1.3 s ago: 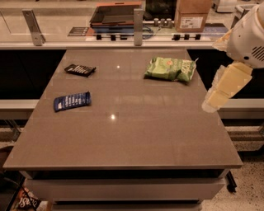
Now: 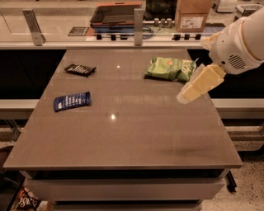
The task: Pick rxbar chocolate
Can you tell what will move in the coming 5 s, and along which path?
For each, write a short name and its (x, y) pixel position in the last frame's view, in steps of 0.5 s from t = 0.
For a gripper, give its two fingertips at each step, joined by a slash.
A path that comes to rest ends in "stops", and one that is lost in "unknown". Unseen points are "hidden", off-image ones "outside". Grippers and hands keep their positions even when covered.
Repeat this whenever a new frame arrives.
robot gripper: (181, 99)/(202, 42) (171, 91)/(194, 38) (161, 83)/(186, 34) (145, 77)/(168, 33) (129, 72)/(151, 31) (114, 69)/(136, 32) (102, 70)/(127, 38) (94, 70)/(122, 44) (93, 69)/(121, 46) (92, 70)/(118, 48) (88, 74)/(114, 50)

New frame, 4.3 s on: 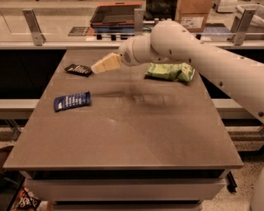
robot gripper: (93, 69)/(120, 47) (89, 72)/(115, 50) (85, 76)/(111, 52) (80, 78)/(106, 54) (75, 80)/(101, 54) (73, 80)/(99, 55) (72, 78)/(97, 54) (72, 79)/(96, 56) (73, 82)/(96, 60) (73, 80)/(92, 61) (73, 77)/(87, 63)

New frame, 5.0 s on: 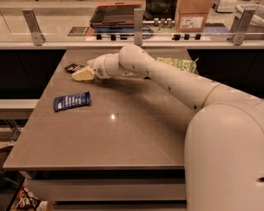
black chocolate rxbar: (80, 70) (79, 70) (79, 70) (79, 70) (79, 70) (79, 70) (79, 70) (79, 68) (78, 65) (77, 60) (78, 55)
robot gripper: (73, 77)/(87, 63) (75, 73)/(82, 66) (75, 73)/(82, 66) (75, 73)/(82, 66) (75, 73)/(82, 66) (75, 73)/(82, 66) (75, 73)/(82, 66) (75, 71)/(82, 64) (74, 67)/(81, 59) (74, 63)/(81, 55) (75, 58)/(81, 49)

